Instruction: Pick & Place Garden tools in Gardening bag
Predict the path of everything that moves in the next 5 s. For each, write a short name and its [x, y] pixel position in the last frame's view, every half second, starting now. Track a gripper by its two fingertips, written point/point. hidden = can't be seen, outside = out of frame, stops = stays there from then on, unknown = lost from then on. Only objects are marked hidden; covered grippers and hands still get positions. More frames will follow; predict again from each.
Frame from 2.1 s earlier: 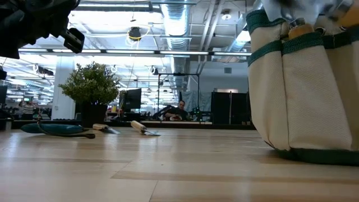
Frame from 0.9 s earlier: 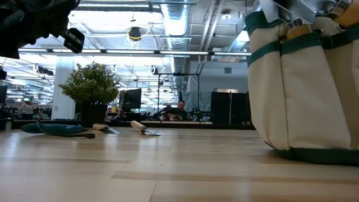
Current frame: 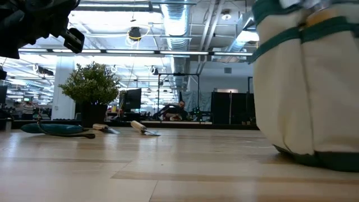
beige canvas garden bag with green trim: [315, 83] [315, 82] [312, 90] stops
large steel trowel with wooden handle: hidden hidden [340, 24] [343, 28] [348, 27] stops
right gripper: outside outside outside outside outside outside outside [135, 1]/[154, 17] [100, 39]/[121, 53] [104, 39]/[125, 53] [86, 60]/[107, 74]

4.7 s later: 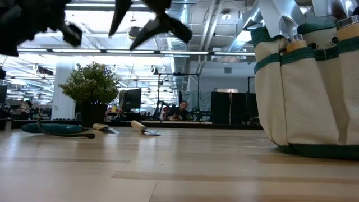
right gripper: [109, 36]/[131, 49] [71, 76]/[91, 90] [53, 82]/[72, 95] [55, 74]/[69, 83] [56, 65]/[66, 71] [57, 56]/[63, 59] [60, 50]/[69, 54] [57, 50]/[75, 56] [64, 78]/[81, 82] [58, 97]/[73, 100] [53, 129]/[64, 129]

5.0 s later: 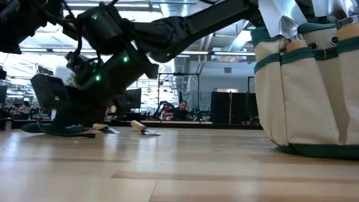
green-handled pruning shears with strap: [55, 129] [87, 132] [92, 132] [92, 132] [85, 132] [93, 134] [84, 134] [65, 133] [65, 133] [64, 133] [80, 133]
right gripper: [53, 129]/[64, 129] [87, 134]/[95, 135] [105, 93]/[122, 97] [100, 119]/[121, 121] [91, 131]/[117, 135] [103, 134]/[111, 134] [113, 129]/[121, 129] [114, 108]/[121, 108] [88, 83]/[99, 83] [50, 102]/[67, 103] [64, 128]/[78, 129]

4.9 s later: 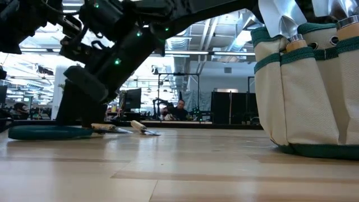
green-handled pruning shears with strap: [63, 133] [145, 135] [177, 136] [177, 137] [177, 137] [168, 118] [153, 88] [140, 63] hidden hidden hidden
right gripper: [55, 128]/[71, 129] [100, 128]/[109, 129] [129, 131]/[136, 131] [147, 134]/[156, 134] [164, 137]/[175, 136] [163, 120]/[174, 119] [149, 90]/[160, 89] [138, 65]/[149, 65] outside outside outside

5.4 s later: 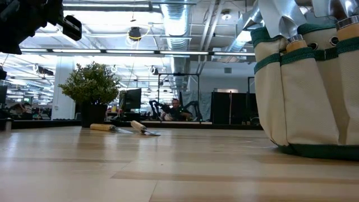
beige canvas garden bag with green trim: [314, 91] [314, 91] [314, 91] [314, 91] [314, 91] [314, 91] [311, 92] [305, 93] [304, 93] [301, 93] [297, 92]
large steel trowel with wooden handle: [348, 27] [348, 27] [348, 27] [348, 27] [348, 27] [346, 27] [341, 28] [324, 30] [323, 31] [314, 31] [305, 31]

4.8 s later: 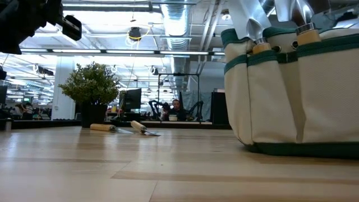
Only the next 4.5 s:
beige canvas garden bag with green trim: [298, 93] [295, 92] [291, 92] [287, 92] [282, 92] [274, 91] [272, 91] [272, 91] [270, 91] [268, 90]
large steel trowel with wooden handle: [306, 31] [302, 31] [292, 32] [281, 32] [266, 31] [245, 30] [236, 29] [236, 29] [230, 29] [225, 29]
green-handled pruning shears with strap: hidden [351, 12] [349, 13] [347, 14] [338, 14] [317, 13] [351, 12] [349, 12] [344, 12] [340, 11]
right gripper: outside outside outside outside [341, 8]/[348, 14] [321, 9]/[329, 18] outside outside outside outside

